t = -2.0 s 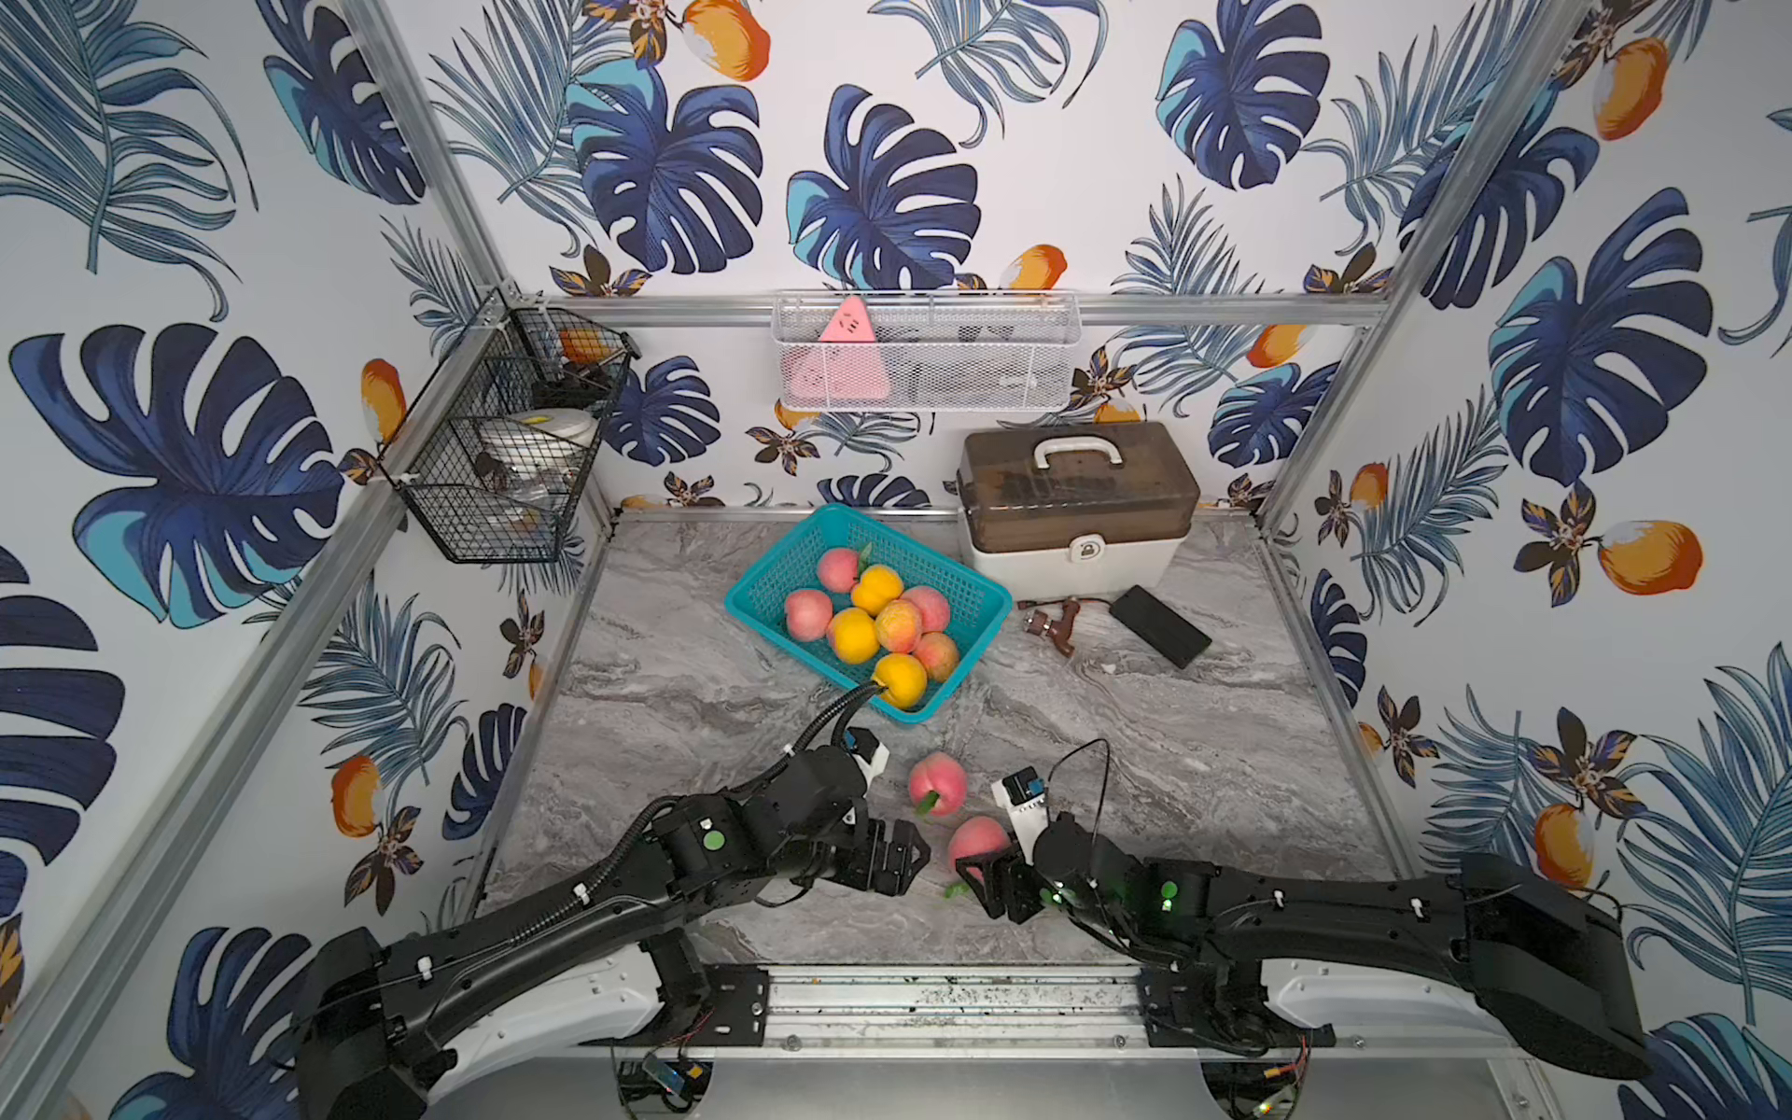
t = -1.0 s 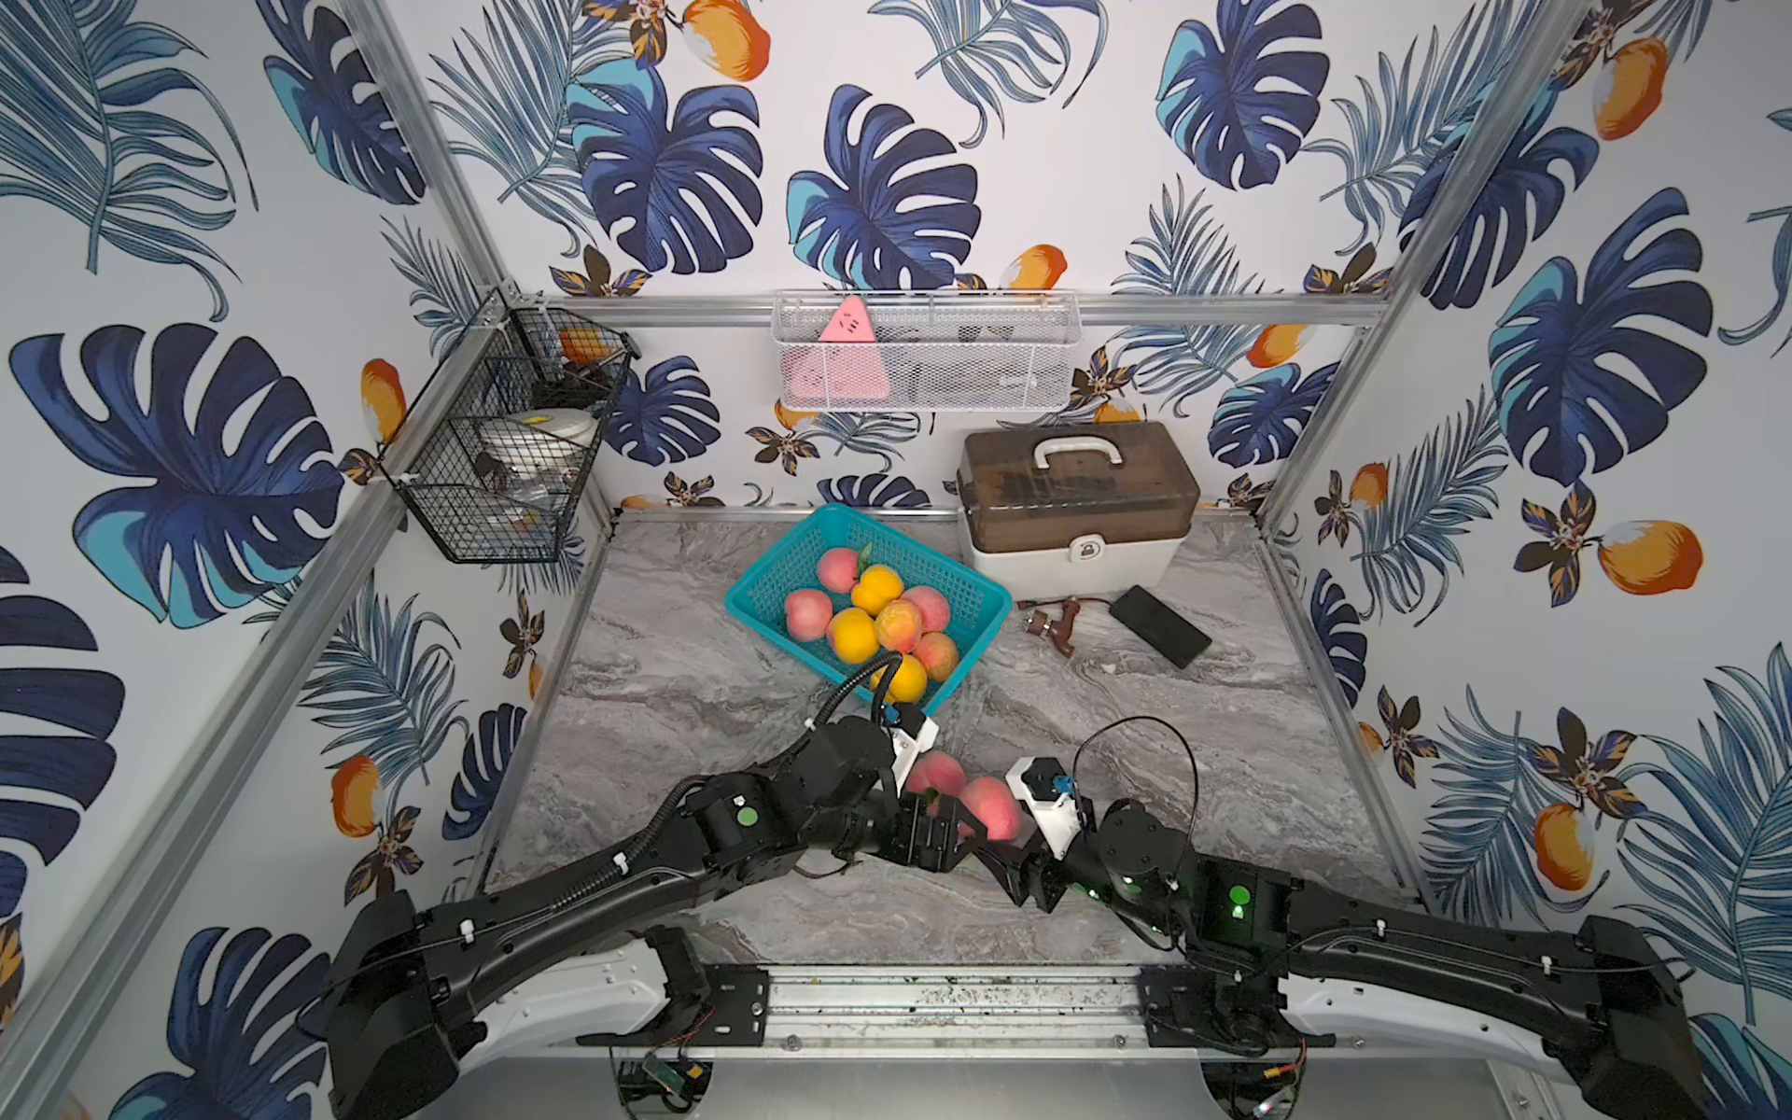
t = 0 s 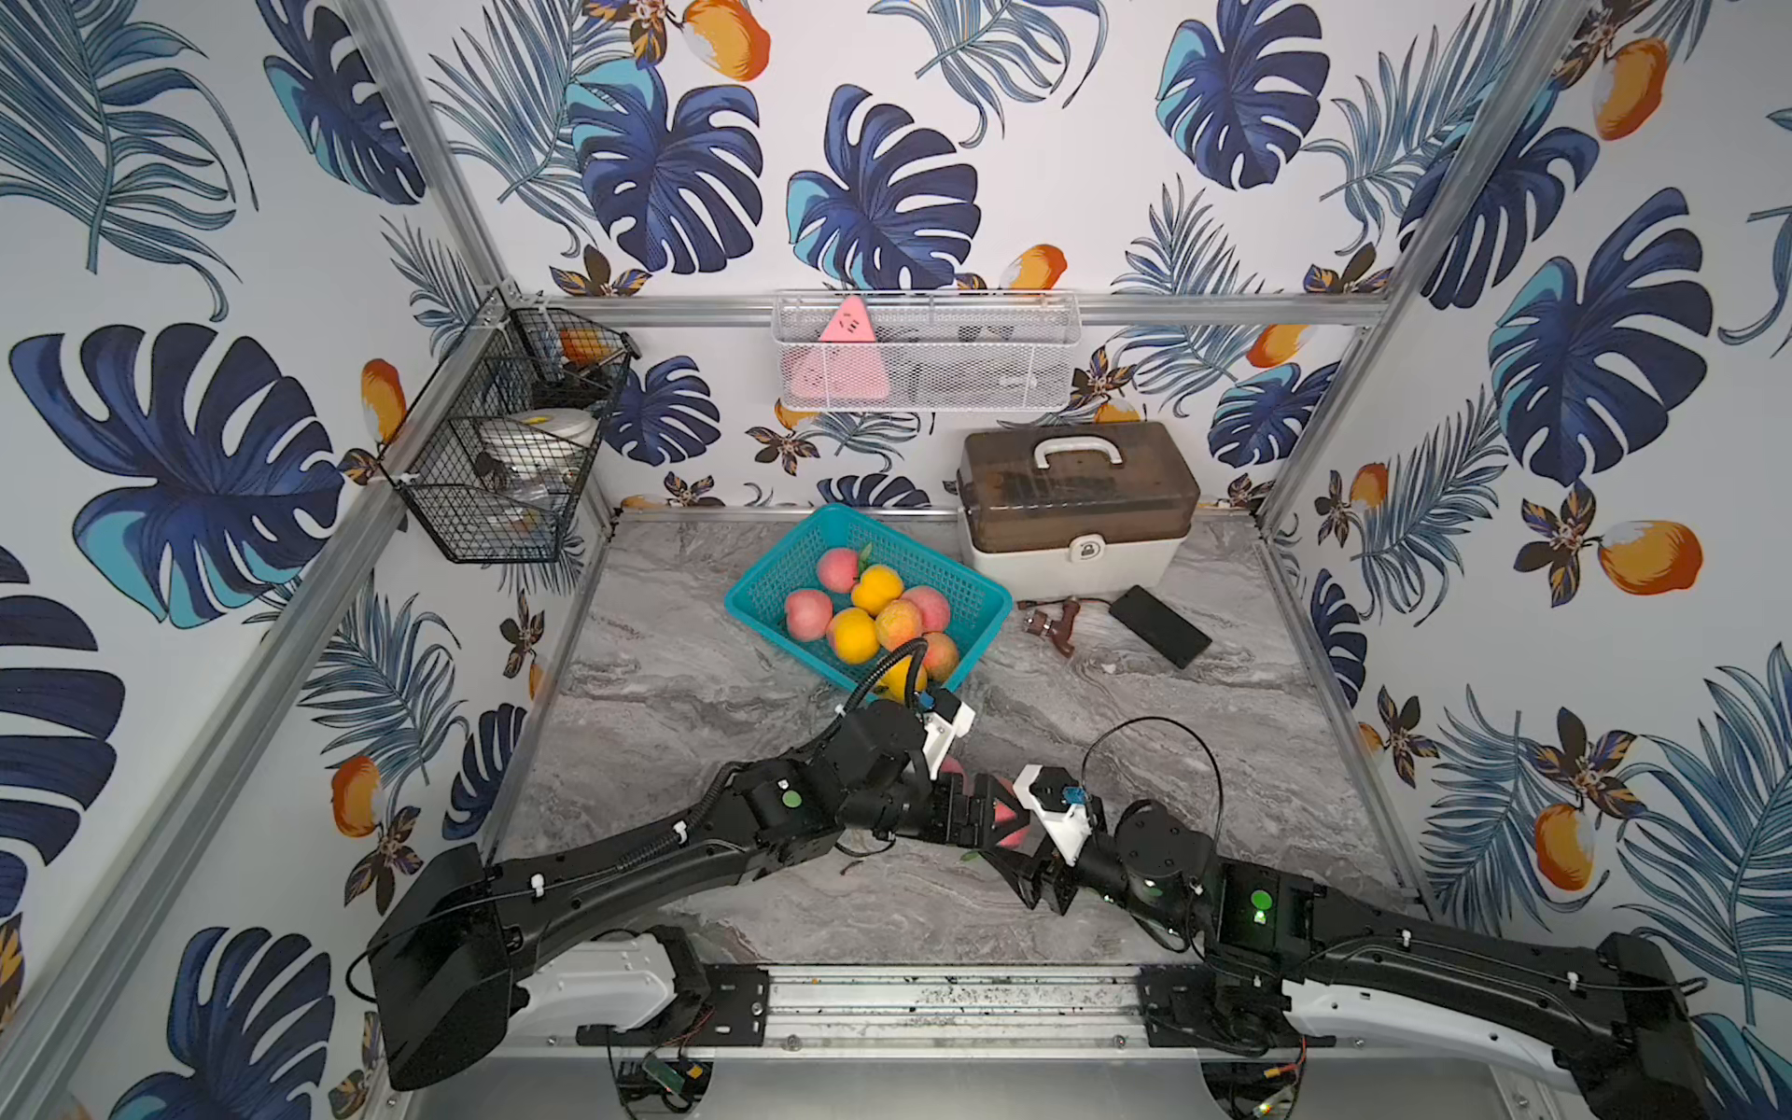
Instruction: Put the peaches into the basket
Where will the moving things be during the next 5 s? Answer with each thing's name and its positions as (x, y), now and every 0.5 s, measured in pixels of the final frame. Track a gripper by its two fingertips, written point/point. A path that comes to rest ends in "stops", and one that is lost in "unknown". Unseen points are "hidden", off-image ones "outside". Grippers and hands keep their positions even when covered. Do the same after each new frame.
pink peach: (1002, 815) (1002, 812) (1005, 807) (974, 737) hidden hidden hidden hidden hidden hidden hidden
robot's left gripper: (973, 813)/(1029, 819) (977, 816)/(1023, 820) (984, 814)/(1024, 818) (959, 745)/(1004, 749) (909, 665)/(956, 668) (867, 614)/(914, 615) (832, 598)/(878, 596) (818, 599)/(863, 597) (806, 614)/(851, 613) stops
robot's right gripper: (977, 843)/(1012, 791) (974, 839)/(1009, 787) (971, 845)/(1020, 779) (978, 821)/(1030, 758) (1000, 738)/(1057, 699) (988, 722)/(1040, 687) (991, 707)/(1038, 674) stops

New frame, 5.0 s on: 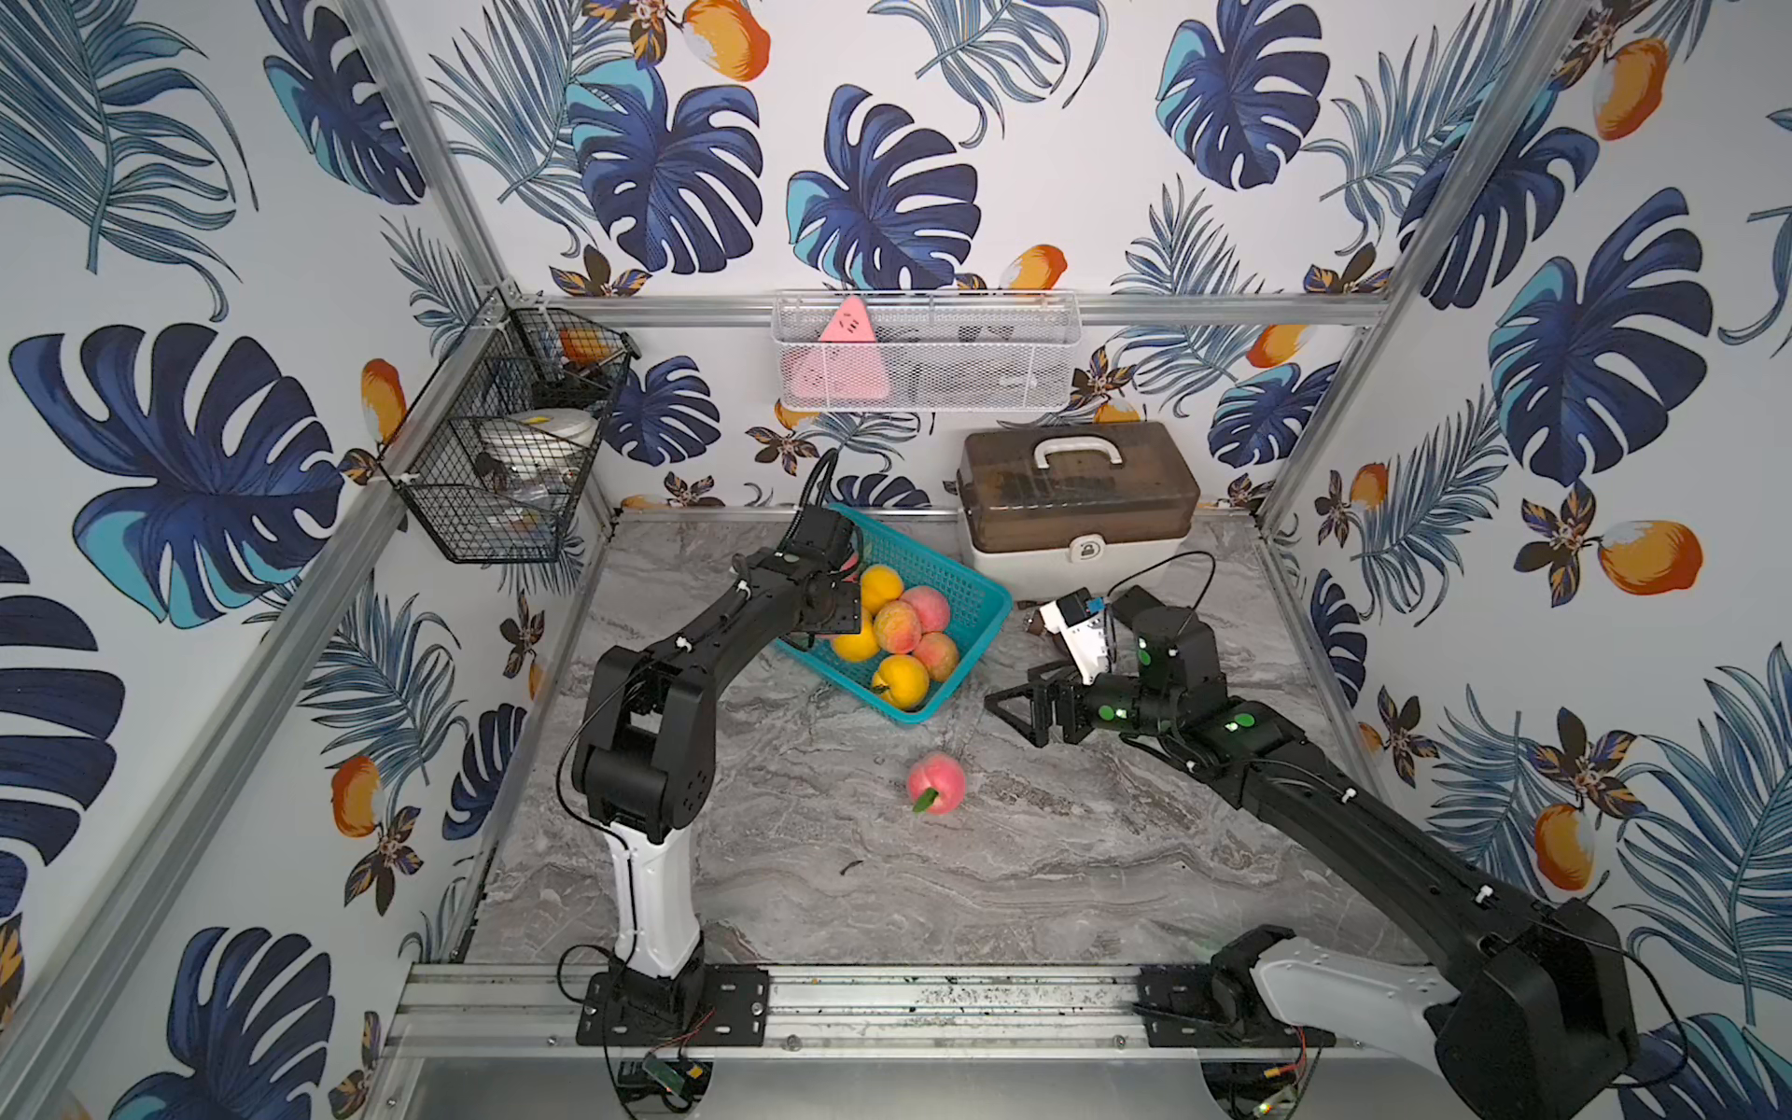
pink peach: (935, 784) (935, 784) (935, 784) (935, 784) (935, 784) (935, 784) (935, 784) (937, 784) (945, 788) (960, 774) (968, 763)
robot's left gripper: (798, 617)/(847, 616) (796, 612)/(850, 611) (788, 604)/(848, 602) (784, 633)/(851, 631) (787, 686)/(859, 687) (808, 741)/(875, 742) (816, 738)/(882, 736) (817, 733)/(883, 731) (817, 732)/(882, 730) (847, 733)/(907, 725) (900, 745)/(950, 736)
robot's right gripper: (987, 701)/(1028, 676) (993, 703)/(1035, 676) (996, 721)/(1038, 693) (979, 758)/(1025, 735) (938, 799)/(987, 774) (922, 793)/(973, 770) (914, 791)/(966, 770) (916, 791)/(955, 774) (929, 800)/(964, 782) (941, 792)/(972, 760) (950, 780)/(982, 743)

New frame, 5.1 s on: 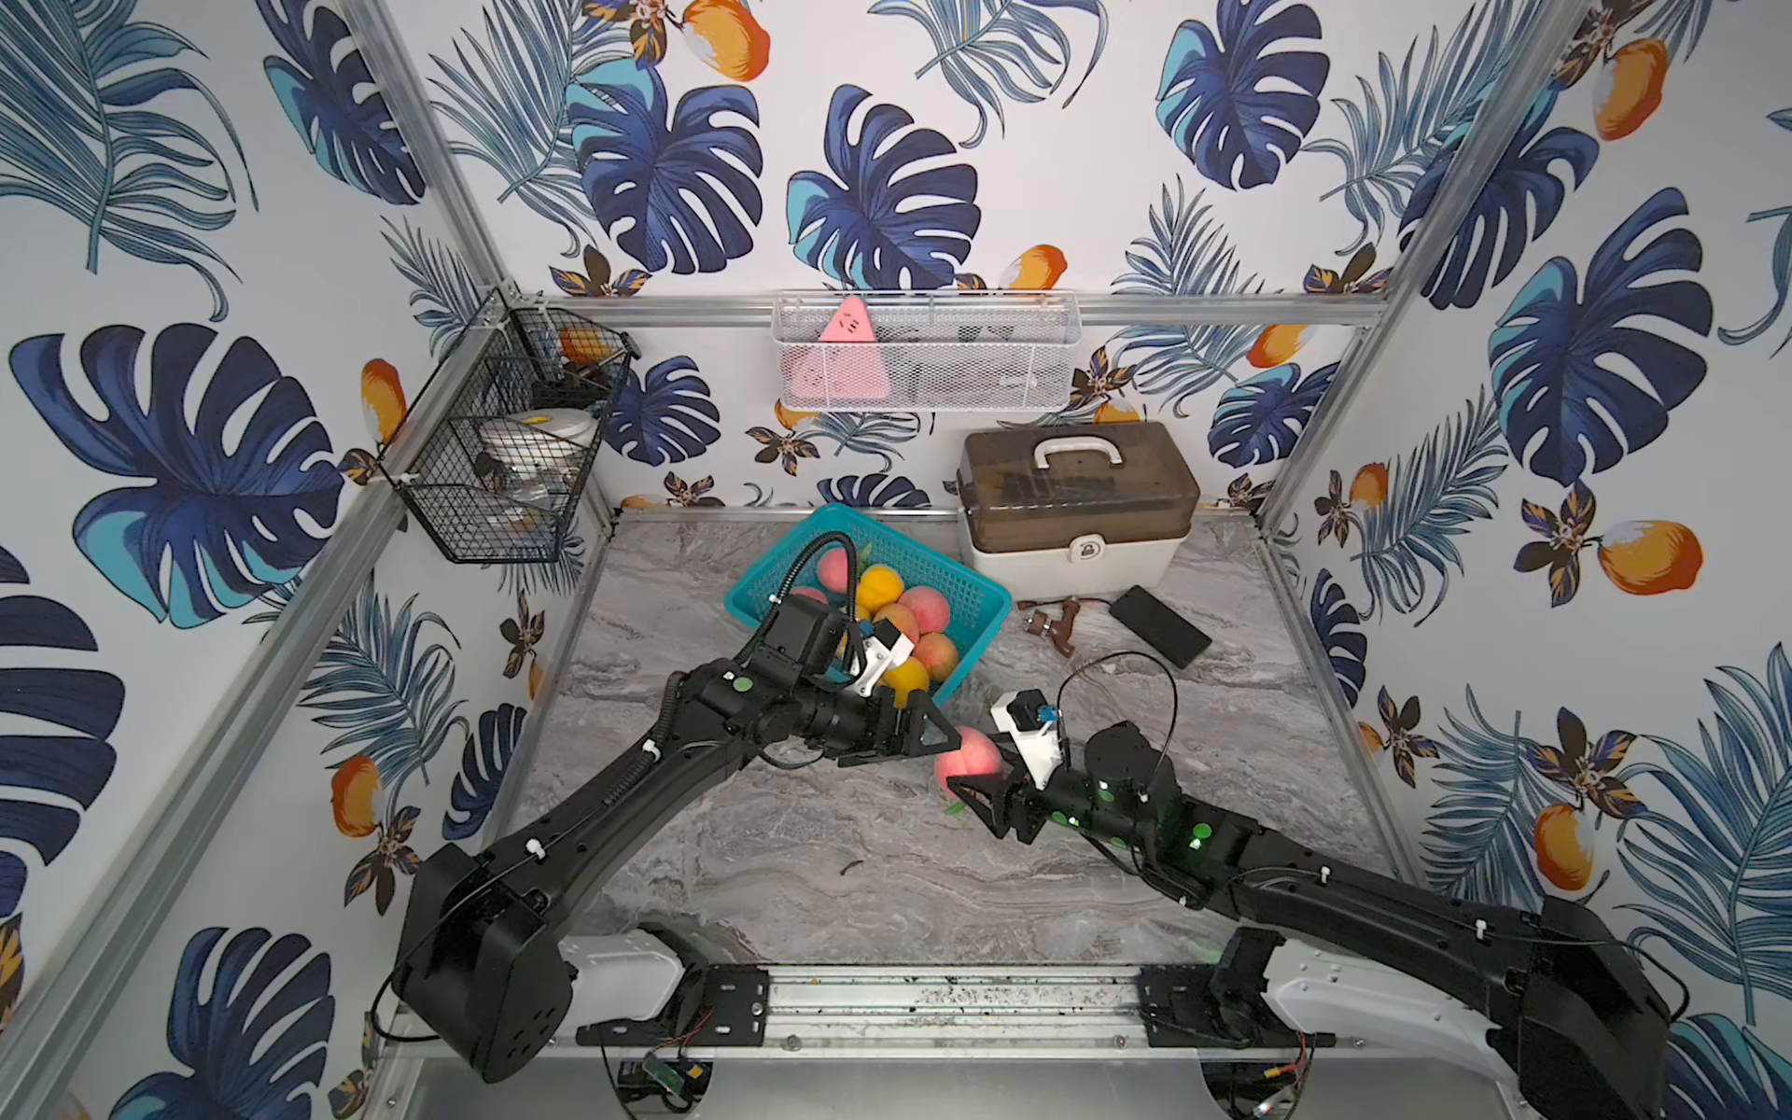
pink peach: (969, 762) (972, 759) (977, 759) (980, 753) (942, 710) (894, 665) (874, 650) hidden hidden hidden hidden
robot's left gripper: (909, 751)/(960, 743) (944, 763)/(996, 759) (957, 765)/(1005, 762) (964, 752)/(1008, 751) (925, 715)/(973, 717) (876, 648)/(928, 653) (837, 631)/(890, 644) stops
robot's right gripper: (949, 781)/(981, 743) (951, 780)/(983, 740) (956, 780)/(990, 740) (949, 785)/(995, 729) (966, 754)/(1022, 713) (988, 735)/(1048, 704) (993, 728)/(1053, 702) (997, 729)/(1056, 704) (1012, 723)/(1070, 702) (1023, 716)/(1080, 697) (1029, 710)/(1087, 692)

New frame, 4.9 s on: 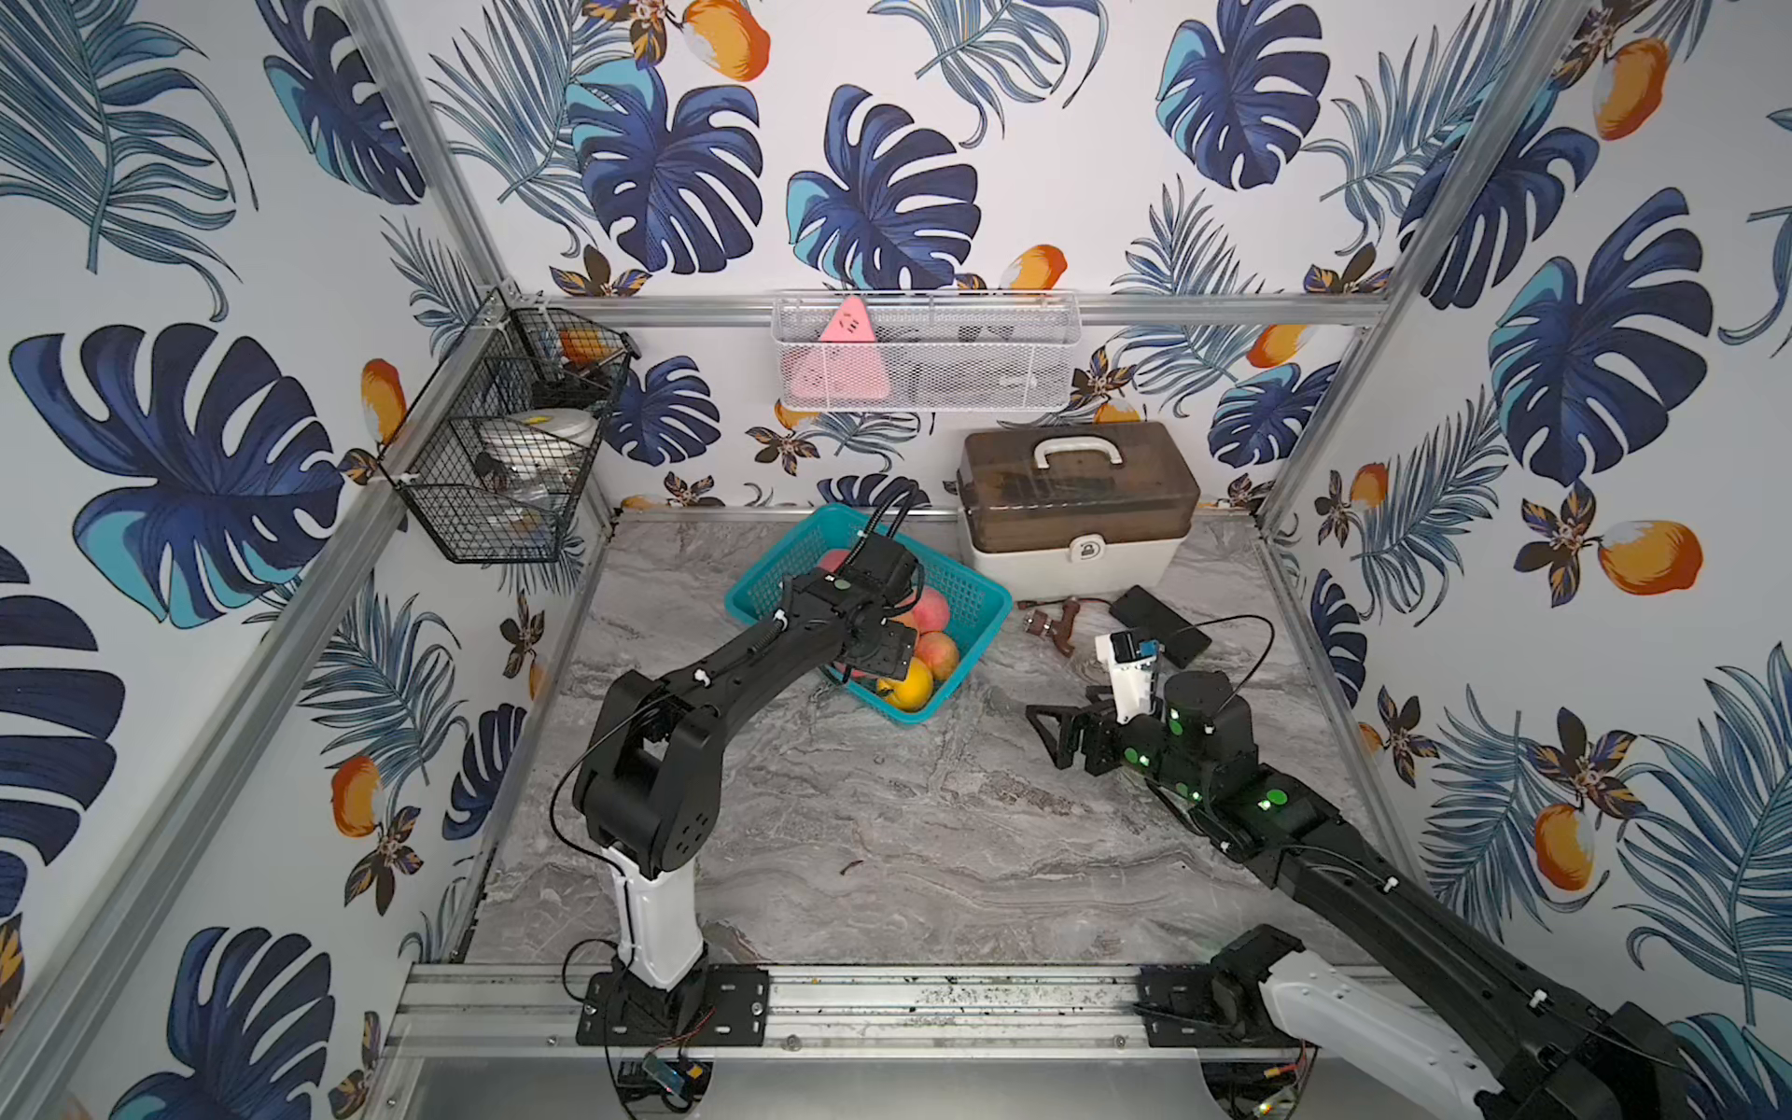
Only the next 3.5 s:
robot's left gripper: (833, 643)/(894, 658) (826, 636)/(895, 652) (785, 672)/(860, 681) (742, 703)/(816, 703) (700, 689)/(771, 687) stops
robot's right gripper: (1029, 710)/(1086, 692) (1043, 705)/(1106, 692) (1082, 682)/(1154, 679) (1095, 686)/(1166, 675) (1114, 671)/(1182, 669) stops

